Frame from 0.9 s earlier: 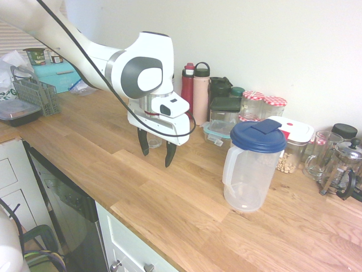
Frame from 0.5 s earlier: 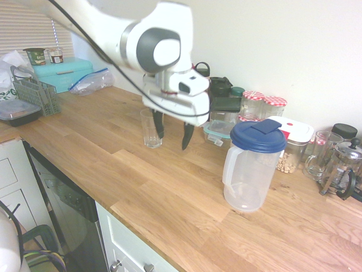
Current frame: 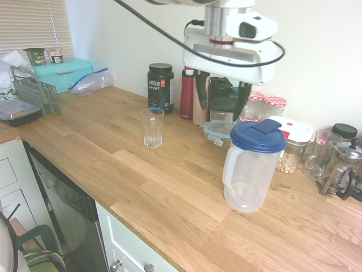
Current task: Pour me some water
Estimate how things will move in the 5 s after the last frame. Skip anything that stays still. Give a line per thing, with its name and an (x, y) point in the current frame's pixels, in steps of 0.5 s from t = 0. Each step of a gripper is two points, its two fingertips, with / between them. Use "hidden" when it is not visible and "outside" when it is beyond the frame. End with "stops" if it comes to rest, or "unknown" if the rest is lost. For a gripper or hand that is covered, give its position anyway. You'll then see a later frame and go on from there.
clear plastic pitcher with blue lid: (253, 165) (253, 165) (252, 164) (254, 162) (256, 160) (262, 159) (267, 158) (271, 158) (271, 157) (273, 156) (274, 152)
gripper: (231, 116)/(203, 106) (268, 134)/(233, 120) (264, 151)/(231, 139) (244, 152)/(213, 141) (265, 144)/(234, 133) (283, 141)/(252, 129) (259, 142)/(228, 128) (260, 160)/(233, 147) (265, 160)/(240, 148) (261, 157)/(247, 151) (260, 153)/(257, 151)

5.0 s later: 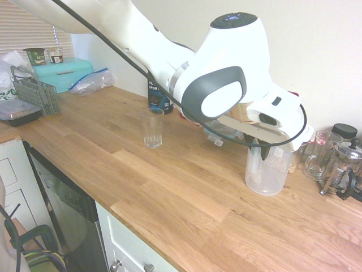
clear plastic pitcher with blue lid: (274, 152) (249, 136) (212, 127) (168, 129) (163, 126) (168, 119) (169, 110) (181, 100) (210, 109) (253, 136) (259, 147)
gripper: (260, 153)/(257, 151) (261, 123)/(258, 122) (216, 123)/(213, 122) (171, 113)/(168, 113) (171, 103)/(169, 104) (171, 91)/(169, 92) (172, 90)/(170, 91) (190, 71)/(187, 72) (211, 89)/(208, 89) (259, 130)/(256, 129) (256, 140)/(253, 139)

